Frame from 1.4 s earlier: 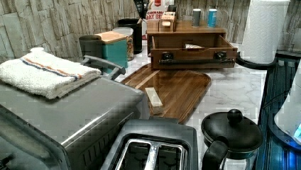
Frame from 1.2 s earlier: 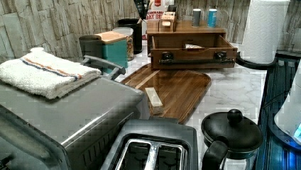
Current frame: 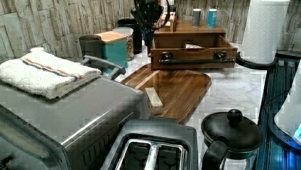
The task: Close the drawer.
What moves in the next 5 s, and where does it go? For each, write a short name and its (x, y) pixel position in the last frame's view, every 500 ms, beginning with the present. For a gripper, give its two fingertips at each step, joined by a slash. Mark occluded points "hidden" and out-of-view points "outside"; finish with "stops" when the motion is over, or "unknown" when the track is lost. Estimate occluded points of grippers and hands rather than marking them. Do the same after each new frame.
wooden drawer with black handle: (191, 51) (191, 51) (191, 51) (191, 51) (191, 51) (191, 51) (189, 48) (187, 44) (186, 42) stops
black robot gripper: (150, 56)/(149, 53) (162, 66)/(161, 63) (174, 74)/(173, 70) (182, 70)/(182, 67) (194, 72)/(193, 69) (200, 72)/(199, 70) (195, 67)/(195, 64) (189, 61)/(189, 58) (185, 57)/(186, 55) (184, 56)/(185, 54) (183, 55)/(183, 53)

